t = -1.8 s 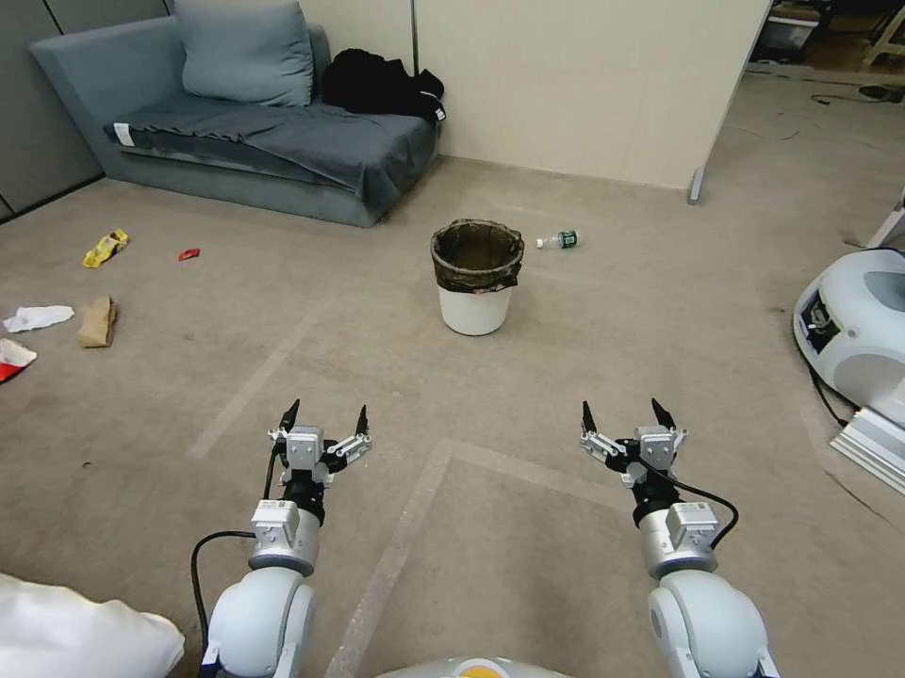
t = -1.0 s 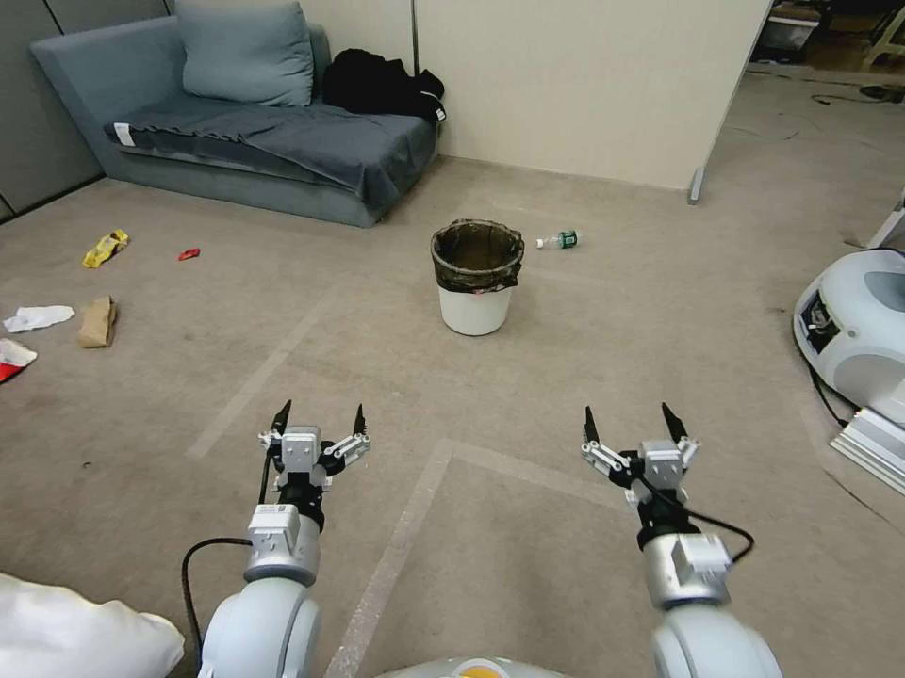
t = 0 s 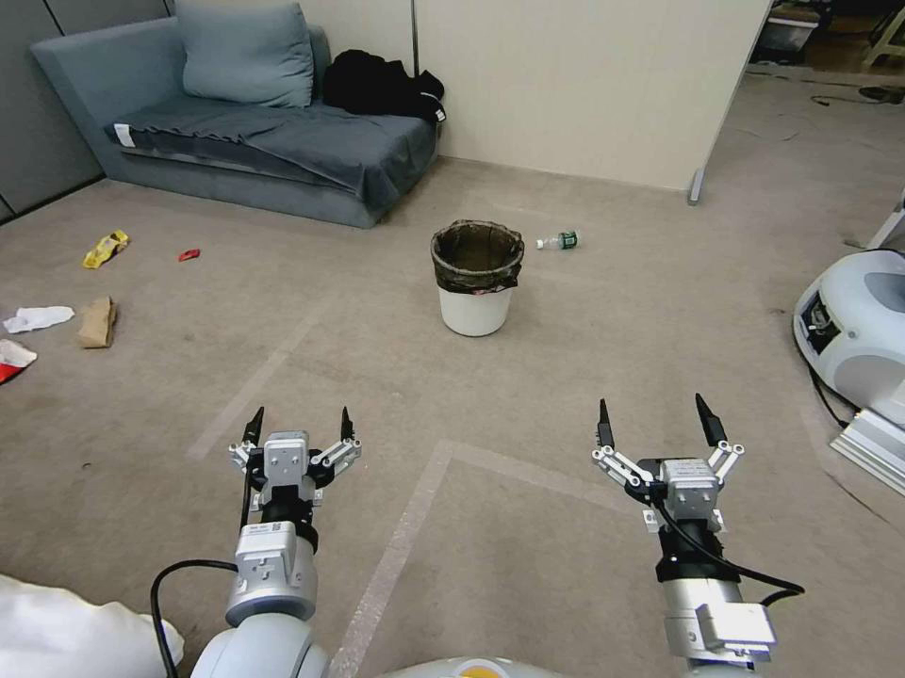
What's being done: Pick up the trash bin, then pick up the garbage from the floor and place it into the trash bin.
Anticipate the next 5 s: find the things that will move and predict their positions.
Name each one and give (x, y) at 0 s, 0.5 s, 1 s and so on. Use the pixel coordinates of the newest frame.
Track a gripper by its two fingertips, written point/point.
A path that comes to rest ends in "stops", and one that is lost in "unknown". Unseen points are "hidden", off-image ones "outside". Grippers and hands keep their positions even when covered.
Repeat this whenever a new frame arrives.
white trash bin with black liner: (477, 277) (477, 298) (477, 319) (478, 342) (480, 369) (483, 400) (486, 432) (486, 450) stops
clear plastic bottle with green label: (560, 240) (564, 256) (569, 270) (574, 285) (579, 302) (586, 321) (594, 340) (596, 350) stops
robot's left gripper: (262, 410)/(342, 406) (261, 413)/(341, 408) (262, 412)/(343, 408) (265, 416)/(345, 411) (267, 416)/(347, 412) (269, 418)/(349, 414) (270, 418)/(350, 414) (275, 418)/(354, 415) (323, 400)/(397, 401) (378, 391)/(440, 396) (361, 410)/(420, 409)

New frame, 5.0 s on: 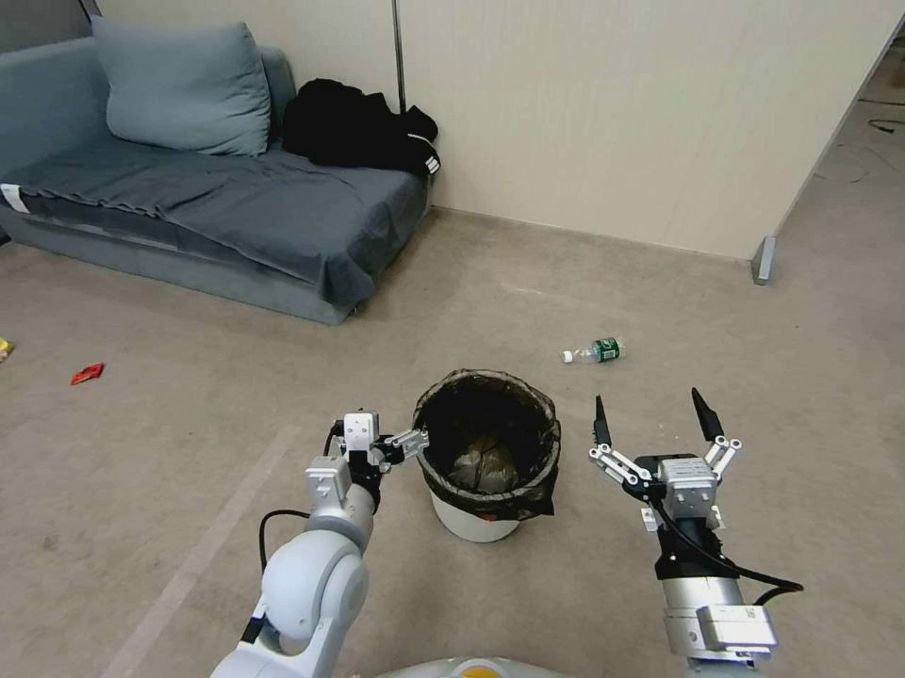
white trash bin with black liner: (485, 453) (485, 453) (485, 453) (485, 453) (489, 457) (491, 459) (489, 460) (465, 441) (452, 440) stops
robot's left gripper: (361, 410)/(420, 409) (374, 418)/(430, 417) (395, 427)/(448, 425) (393, 421)/(441, 416) (417, 436)/(441, 433) (432, 444)/(433, 444) (429, 449)/(431, 449) (395, 414)/(395, 414) (365, 390)/(366, 390) (357, 408)/(357, 408) (361, 409)/(361, 409)
robot's right gripper: (693, 393)/(601, 400) (687, 394)/(596, 403) (684, 394)/(594, 404) (677, 397)/(587, 409) (669, 398)/(580, 412) (664, 396)/(575, 411) (664, 393)/(574, 409) (673, 390)/(581, 405) (678, 390)/(584, 402) (699, 390)/(603, 396) (700, 393)/(604, 398)

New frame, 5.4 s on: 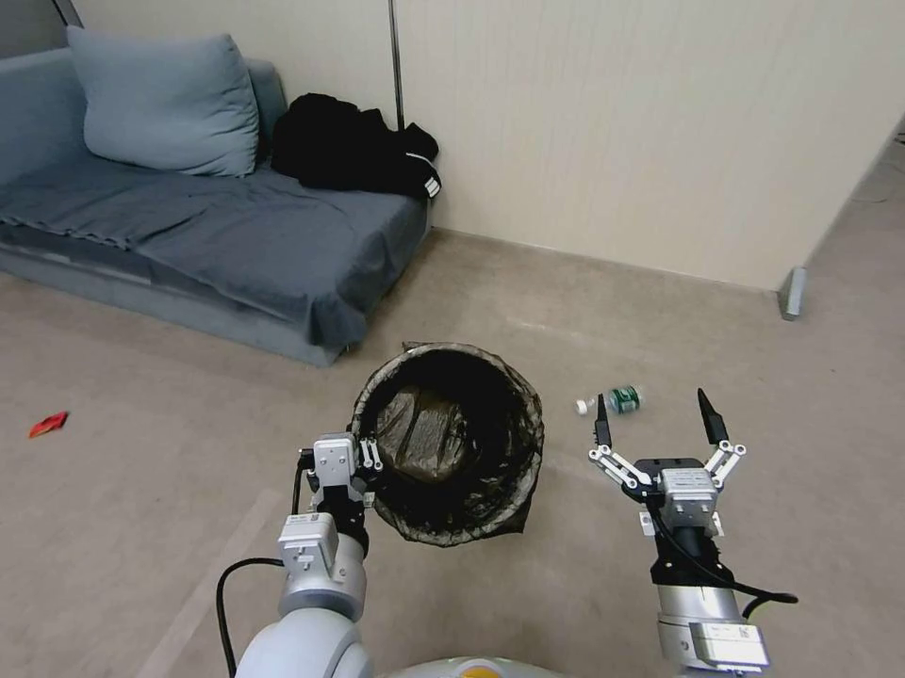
white trash bin with black liner: (447, 444) (449, 445) (451, 446) (458, 448) (469, 455) (476, 463) (481, 470) (485, 477) (488, 481) stops
clear plastic bottle with green label: (612, 403) (619, 423) (625, 444) (629, 456) stops
robot's left gripper: (362, 412)/(362, 412) (361, 413)/(362, 413) (365, 415)/(366, 415) (371, 414)/(372, 414) (385, 417)/(385, 417) (392, 426)/(392, 426) (396, 432)/(396, 432) (402, 437)/(402, 437) (402, 440)/(402, 440) (406, 444)/(406, 444) (407, 445)/(408, 445)
robot's right gripper: (699, 394)/(603, 399) (695, 395)/(600, 400) (692, 392)/(596, 398) (700, 395)/(605, 397) (716, 406)/(628, 397) (722, 433)/(645, 413) (690, 456)/(625, 431) (635, 489)/(586, 459) (623, 477)/(579, 446) (630, 463)/(586, 433) (641, 462)/(597, 431)

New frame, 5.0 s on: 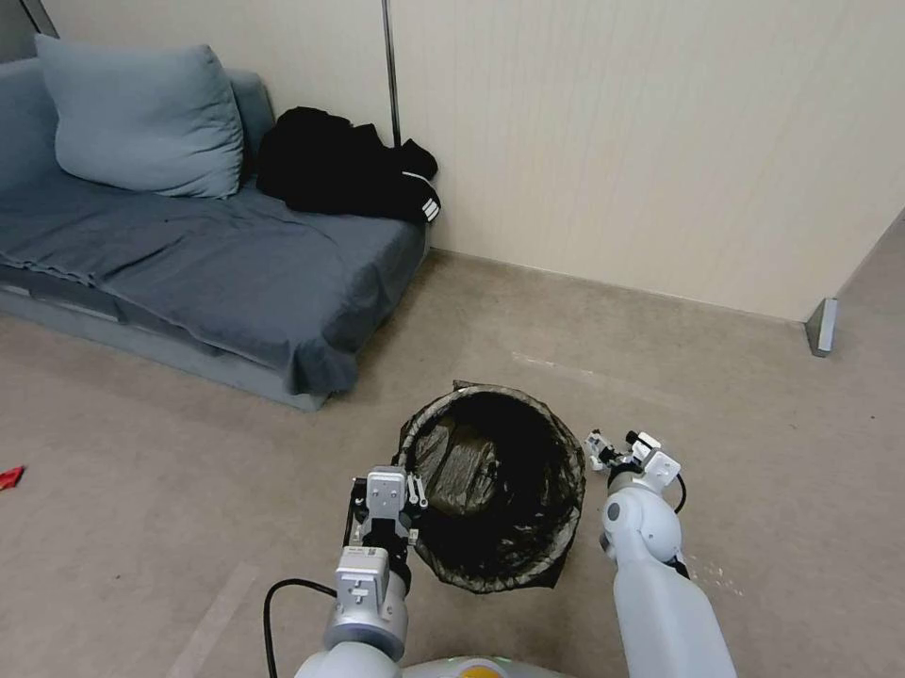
white trash bin with black liner: (491, 487) (491, 490) (489, 497) (488, 500) (486, 505) (485, 508) (485, 510) (486, 511) (488, 511) (490, 506) (493, 491)
clear plastic bottle with green label: (629, 456) (629, 456) (629, 456) (630, 456) (631, 456) (632, 456) (636, 455) (643, 427) (635, 351) (590, 330) (538, 405)
robot's left gripper: (407, 445)/(408, 445) (408, 448)/(408, 448) (409, 453)/(409, 453) (408, 454)/(409, 454) (408, 459)/(408, 459) (408, 461)/(409, 461) (409, 465)/(409, 465) (409, 465)/(409, 465) (410, 464)/(410, 464) (416, 457)/(416, 457) (411, 441)/(411, 441)
robot's right gripper: (641, 462)/(597, 431) (660, 458)/(616, 428) (670, 457)/(626, 427) (671, 475)/(628, 445) (656, 478)/(616, 447) (657, 475)/(617, 446) (644, 465)/(626, 452) (642, 457)/(634, 451) (660, 348)/(650, 344) (565, 342)/(551, 349) (505, 444)/(493, 453)

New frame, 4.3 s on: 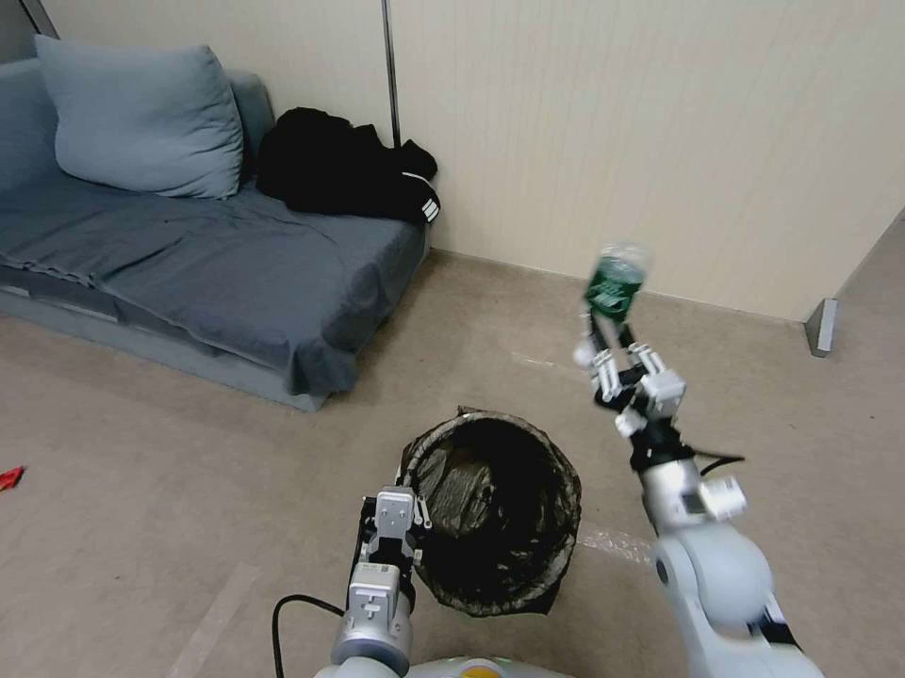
white trash bin with black liner: (489, 513) (492, 497) (495, 482) (499, 487) (503, 487) (502, 487) (484, 476) (482, 473) (477, 472) stops
clear plastic bottle with green label: (611, 299) (559, 375) (506, 451) (491, 453) (471, 486) (468, 487) (454, 477) (452, 476) (448, 475) stops
robot's left gripper: (412, 466)/(412, 466) (413, 444)/(413, 444) (412, 439)/(412, 439) (417, 445)/(417, 445) (419, 445)/(420, 445) (419, 445)/(419, 445) (403, 438)/(403, 438) (400, 434)/(400, 434) (396, 436)/(396, 436) stops
robot's right gripper: (608, 312)/(594, 315) (514, 414)/(501, 423) (510, 459)/(500, 467) (519, 462)/(480, 493) (530, 447)/(465, 497) (588, 388)/(500, 429) (712, 424)/(616, 416) (716, 433)/(624, 423) (705, 425)/(614, 423) (675, 423)/(590, 430) (684, 421)/(598, 424)

